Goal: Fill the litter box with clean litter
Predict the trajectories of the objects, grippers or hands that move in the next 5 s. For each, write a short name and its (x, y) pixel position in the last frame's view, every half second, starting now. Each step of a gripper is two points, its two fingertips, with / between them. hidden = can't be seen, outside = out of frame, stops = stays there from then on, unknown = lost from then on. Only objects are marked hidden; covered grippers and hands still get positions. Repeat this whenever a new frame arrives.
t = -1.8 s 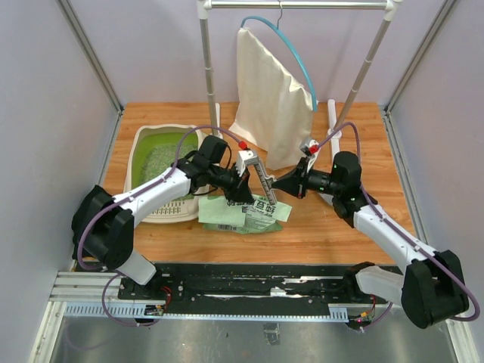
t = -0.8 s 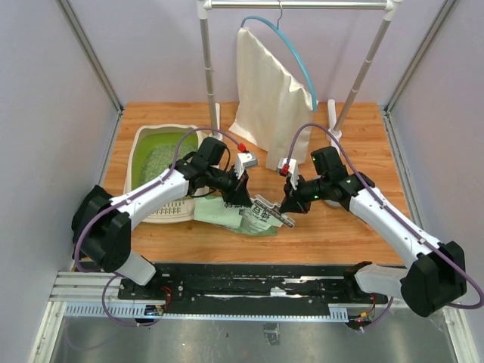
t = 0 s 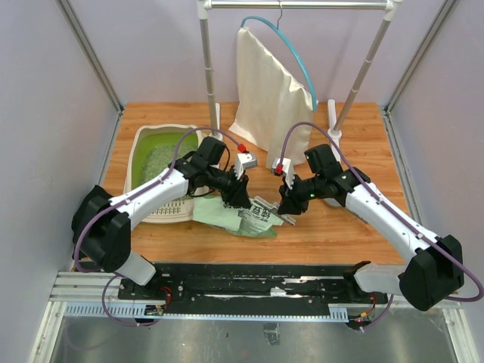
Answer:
black and white bag clip: (275, 210) (274, 212) (271, 211) (268, 210) (266, 209) (265, 207) (266, 206) (265, 206) (262, 206) (261, 208) (261, 203)
robot's left gripper: (250, 203)/(251, 206) (243, 205)/(245, 211) (234, 203)/(235, 206) (231, 206)/(231, 206) (231, 206)/(231, 206) (231, 206)/(231, 206) (232, 206)/(232, 206) (232, 206)/(232, 206) (233, 206)/(233, 206) (232, 207)/(232, 207) (230, 202)/(233, 209)
robot's right gripper: (277, 212)/(278, 208) (275, 214)/(278, 206) (276, 210)/(277, 207) (270, 211)/(271, 208) (266, 212)/(267, 209) (269, 212)/(273, 200) (270, 217)/(274, 201) (267, 208)/(268, 203) (263, 205)/(264, 202) (263, 211)/(264, 207) (269, 210)/(276, 193)

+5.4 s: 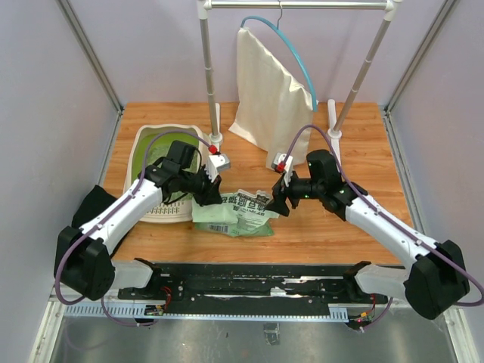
green litter bag: (235, 215) (233, 216) (234, 217) (235, 216) (235, 216) (236, 216) (236, 215) (237, 215) (237, 214) (244, 217) (256, 221)
black and white bag clip: (259, 199) (257, 200) (258, 203) (259, 203) (259, 204) (258, 205) (259, 203) (259, 203) (259, 203) (264, 206) (277, 210)
robot's left gripper: (222, 200)/(222, 201) (220, 205)/(220, 205) (221, 207)/(221, 207) (221, 207)/(221, 207) (221, 207)/(221, 207) (221, 207)/(221, 207) (222, 206)/(222, 206) (223, 206)/(223, 206) (223, 206)/(223, 206) (226, 205)/(226, 205) (242, 203)/(244, 210)
robot's right gripper: (265, 207)/(271, 190) (262, 202)/(268, 185) (262, 206)/(264, 189) (262, 205)/(262, 195) (259, 201)/(259, 200) (260, 203)/(260, 198) (262, 204)/(264, 190) (260, 204)/(260, 199) (257, 201)/(257, 200) (266, 199)/(271, 183) (292, 187)/(310, 173)

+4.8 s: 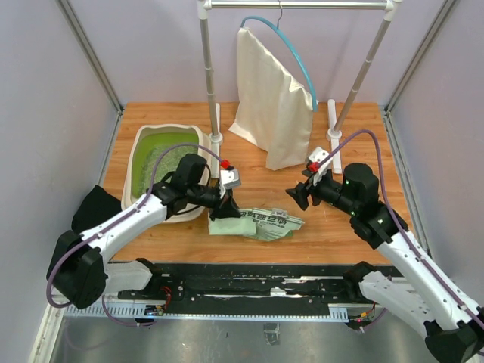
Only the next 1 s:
green litter bag: (256, 224) (257, 214) (258, 205)
black and white bag clip: (277, 215) (278, 202) (280, 190)
robot's left gripper: (241, 215)/(241, 215) (229, 180)/(243, 199) (171, 171)/(198, 168)
robot's right gripper: (287, 189)/(301, 172) (306, 188)/(327, 181) (330, 183)/(361, 178)

